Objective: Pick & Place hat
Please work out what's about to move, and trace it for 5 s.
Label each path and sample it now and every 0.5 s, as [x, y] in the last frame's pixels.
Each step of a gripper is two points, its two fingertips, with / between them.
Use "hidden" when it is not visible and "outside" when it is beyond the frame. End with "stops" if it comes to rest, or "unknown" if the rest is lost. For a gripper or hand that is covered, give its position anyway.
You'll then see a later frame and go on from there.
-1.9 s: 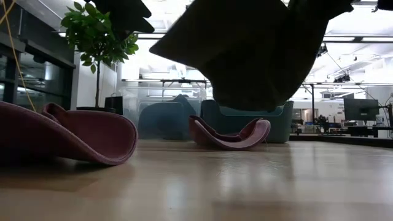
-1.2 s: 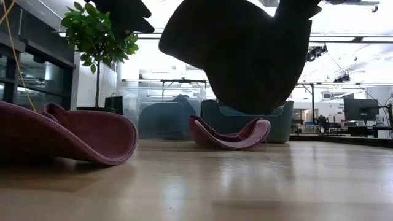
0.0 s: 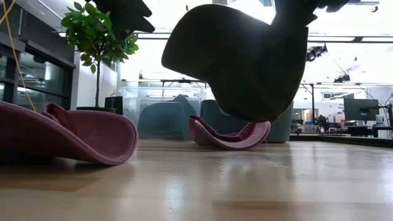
dark baseball cap: [238, 62] [236, 57] [230, 51] [224, 45] [216, 42] [208, 42] [199, 40] [191, 39] [183, 37] [180, 40] [178, 45]
robot's left gripper: [154, 29]/[151, 16] [154, 29]/[151, 16] [154, 29]/[152, 16] [156, 35]/[150, 31] [158, 35]/[151, 33] [158, 33]/[151, 34] [158, 34]/[152, 36] [159, 33]/[154, 36] [156, 36]/[156, 36] [157, 36]/[157, 36] [154, 39]/[154, 39]
robot's right gripper: [265, 53]/[265, 52] [262, 46]/[262, 46] [252, 33]/[252, 33] [252, 36]/[252, 36] [240, 24]/[240, 24] [238, 34]/[239, 34] [225, 30]/[225, 30] [209, 20]/[210, 21] [209, 20]/[210, 21] [213, 1]/[218, 8] outside

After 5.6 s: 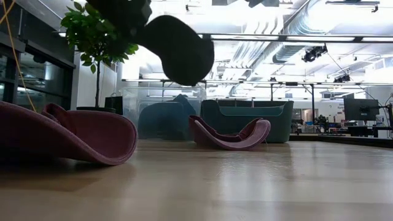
dark baseball cap: [176, 50] [174, 59] [173, 68] [172, 74] [172, 74] [173, 74] [174, 75] [169, 94] [168, 99] [166, 100] [165, 100]
robot's left gripper: [155, 48]/[155, 48] [156, 63]/[156, 63] [153, 72]/[153, 72] [153, 72]/[152, 73] [153, 63]/[153, 71] [152, 63]/[153, 71] [154, 62]/[156, 72] [145, 67]/[144, 83] [146, 68]/[142, 84] [149, 51]/[156, 60] [141, 44]/[150, 34]
robot's right gripper: [248, 1]/[251, 8] [250, 1]/[252, 8] [249, 1]/[253, 8] [249, 1]/[252, 8] [249, 1]/[252, 8] [249, 1]/[252, 8] [248, 0]/[252, 8] [248, 0]/[252, 8] outside/[250, 8] [223, 5]/[227, 16] [200, 17]/[204, 22]

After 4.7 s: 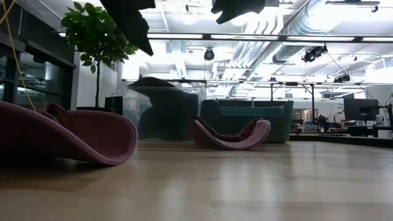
robot's left gripper: [147, 48]/[154, 55] [135, 35]/[143, 8] [111, 6]/outside [97, 13]/outside [73, 9]/outside [67, 12]/outside [66, 13]/outside [66, 13]/outside [65, 15]/outside stops
robot's right gripper: [214, 11]/[218, 20] [192, 19]/[197, 25] [176, 32]/[179, 35] [154, 51]/[154, 51] [148, 66]/[148, 66] [157, 73]/[157, 73] [154, 71]/[154, 71] [153, 76]/[153, 76] [146, 83]/[146, 83] [149, 78]/[149, 78] [143, 73]/[143, 73]

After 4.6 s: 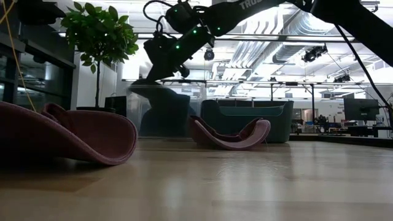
robot's left gripper: [64, 15]/outside [64, 15]/outside [65, 15]/outside [65, 15]/outside [64, 18]/outside [65, 20]/outside [86, 10]/outside [124, 23]/outside [152, 55]/[170, 34] [155, 76]/[177, 72] [161, 87]/[184, 85]
robot's right gripper: [148, 78]/[148, 78] [142, 72]/[142, 72] [150, 59]/[150, 59] [154, 72]/[154, 72] [148, 88]/[148, 88] [157, 98]/[157, 98] [166, 51]/[166, 51] [215, 15]/[215, 15] [253, 24]/[253, 24] [268, 35]/[268, 35] [269, 33]/[269, 33]

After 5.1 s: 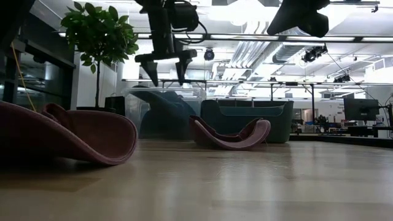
robot's left gripper: [159, 86]/[181, 86] [149, 86]/[172, 89] [150, 97]/[172, 100] [156, 111]/[178, 115] [167, 86]/[188, 87] [174, 86]/[193, 89] [177, 99]/[195, 103] [171, 90]/[187, 97] [170, 67]/[188, 69] [170, 43]/[190, 26] [152, 21]/outside
robot's right gripper: [269, 33]/[269, 33] [267, 31]/[267, 31] [264, 27]/[264, 27] [263, 23]/[263, 23] [263, 23]/[263, 23] [263, 23]/[263, 23] [263, 22]/[263, 22] [262, 22]/[262, 22] [262, 21]/[262, 21] [267, 20]/[267, 20] outside

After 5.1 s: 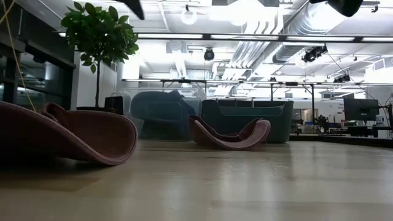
robot's left gripper: [144, 22]/outside [63, 56]/[97, 32] outside/[39, 62] outside outside outside outside/[7, 119] outside/[34, 119] outside/[23, 127] outside/[1, 139] outside
robot's right gripper: [312, 0]/[312, 0] outside [318, 30]/[318, 30] [317, 28]/[317, 28] [317, 23]/[317, 23] [315, 21]/[315, 21] stops

